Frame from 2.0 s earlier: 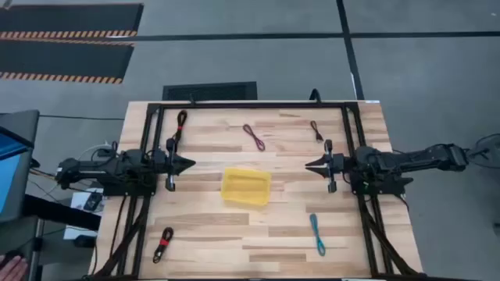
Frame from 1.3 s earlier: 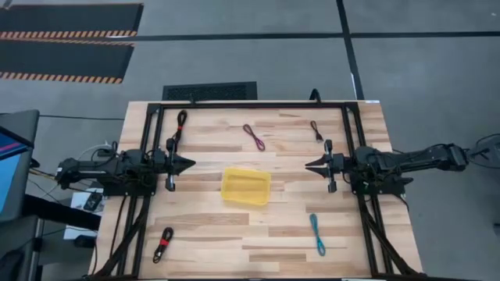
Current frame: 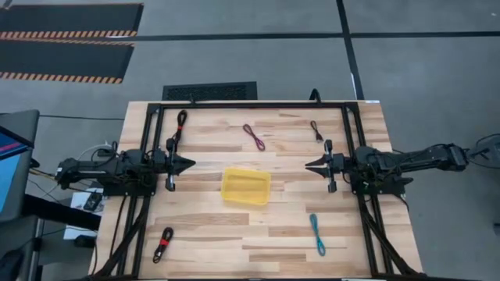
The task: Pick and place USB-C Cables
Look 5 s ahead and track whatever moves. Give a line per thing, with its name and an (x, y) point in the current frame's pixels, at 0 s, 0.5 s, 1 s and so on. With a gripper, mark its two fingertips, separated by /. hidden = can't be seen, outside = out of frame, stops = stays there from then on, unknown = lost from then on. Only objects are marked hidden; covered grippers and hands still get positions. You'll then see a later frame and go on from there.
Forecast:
robot's left gripper: (196, 163)/(196, 163) (196, 163)/(196, 163) (191, 152)/(191, 152) (176, 134)/(176, 134) (187, 130)/(187, 130) (191, 127)/(193, 129) (190, 121)/(194, 124) (191, 122)/(195, 125) (199, 117)/(203, 120) (187, 114)/(197, 118) (175, 112)/(187, 115)
robot's right gripper: (305, 168)/(305, 165) (305, 168)/(305, 165) (305, 168)/(305, 165) (305, 168)/(305, 165) (311, 142)/(312, 139) (314, 120)/(316, 120) (299, 119)/(301, 118) (285, 125)/(287, 123) (283, 136)/(289, 130) (280, 128)/(288, 122) (276, 118)/(284, 114)

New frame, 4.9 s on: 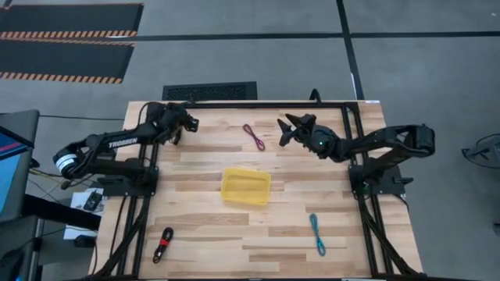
black cable with red strap: (180, 128) (180, 128) (180, 128) hidden hidden hidden hidden hidden (213, 139) (232, 155) (245, 168)
robot's left gripper: (177, 112)/(189, 115) (174, 116)/(185, 119) (173, 116)/(183, 118) (175, 124)/(185, 126) (174, 126)/(183, 128) (177, 127)/(179, 128) (178, 128)/(180, 129) (189, 131)/(191, 132) (205, 139)/(206, 141) (230, 155)/(230, 158) (242, 166)/(242, 169)
robot's right gripper: (277, 120)/(285, 115) (265, 110)/(273, 105) (258, 133)/(264, 126) (262, 134)/(267, 126) (264, 133)/(269, 125) (264, 132)/(269, 124) (264, 132)/(269, 123) (264, 134)/(269, 125) (265, 150)/(270, 140) (275, 141)/(284, 132) (284, 132)/(294, 122)

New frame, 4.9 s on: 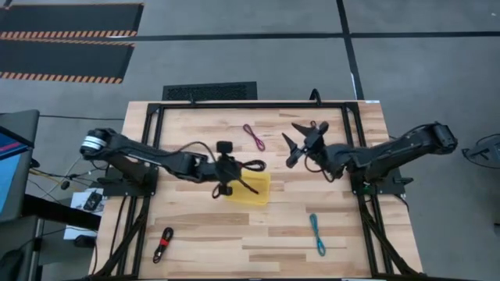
black cable with red strap: (245, 165) (246, 176) (247, 182) stops
robot's left gripper: (241, 163)/(241, 166) (245, 178)/(245, 181) (246, 180)/(245, 185) (247, 169)/(247, 175) (212, 172)/(215, 178) (179, 222)/(183, 227) (158, 229)/(169, 239) (158, 233)/(168, 245) (161, 239)/(165, 244) (165, 223)/(167, 225) (199, 176)/(199, 179)
robot's right gripper: (283, 133)/(292, 123) (284, 133)/(293, 123) (285, 124)/(295, 115) (285, 124)/(296, 115) (282, 126)/(292, 117) (275, 139)/(282, 128) (274, 136)/(281, 125) (273, 135)/(280, 124) (273, 135)/(280, 124) (273, 140)/(279, 129) (273, 147)/(278, 135)

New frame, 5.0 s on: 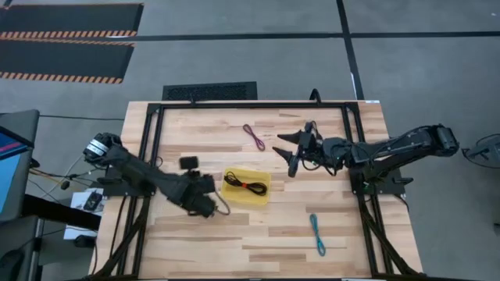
robot's left gripper: (199, 176)/(199, 179) (238, 177)/(238, 179) (249, 178)/(249, 181) (246, 184)/(245, 187) (247, 186)/(245, 193) (246, 162)/(246, 171) (249, 138)/(251, 147) (250, 119)/(252, 126) (247, 118)/(247, 123) (249, 125)/(247, 130) (252, 130)/(249, 134)
robot's right gripper: (273, 147)/(278, 135) (274, 150)/(280, 138) (274, 150)/(280, 138) (274, 150)/(280, 138) (274, 150)/(280, 138) (275, 151)/(280, 139) (275, 152)/(280, 140) (275, 149)/(281, 137) (279, 145)/(286, 135) stops

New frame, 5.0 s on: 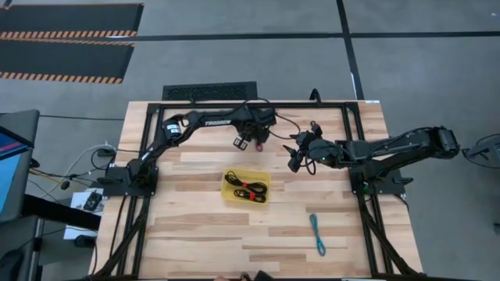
robot's left gripper: (252, 130)/(249, 134) (258, 140)/(257, 142) (252, 152)/(252, 152) (261, 143)/(261, 143) (263, 140)/(261, 144) (261, 147)/(258, 153) (259, 153)/(258, 156) (260, 140)/(261, 143) (253, 130)/(259, 136) stops
robot's right gripper: (283, 146)/(290, 136) (283, 146)/(290, 136) (283, 146)/(290, 136) (282, 147)/(289, 137) (283, 148)/(290, 138) (283, 148)/(290, 138) (283, 148)/(290, 138) (283, 153)/(290, 142) stops

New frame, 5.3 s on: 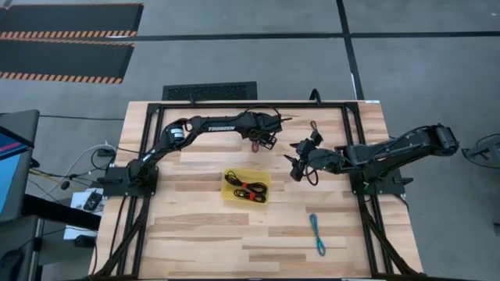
purple cable: (255, 139) (255, 139) (255, 140) hidden hidden (255, 142) (254, 143) (253, 143) (250, 162) (246, 181) (245, 190)
robot's left gripper: (252, 132)/(261, 137) (250, 134)/(258, 140) (253, 142)/(259, 150) (250, 155)/(251, 159) (253, 144)/(255, 147) (255, 136)/(259, 139) (255, 141)/(258, 144) (257, 145)/(257, 145) (254, 158)/(254, 158) (246, 186)/(246, 186) (246, 187)/(245, 189)

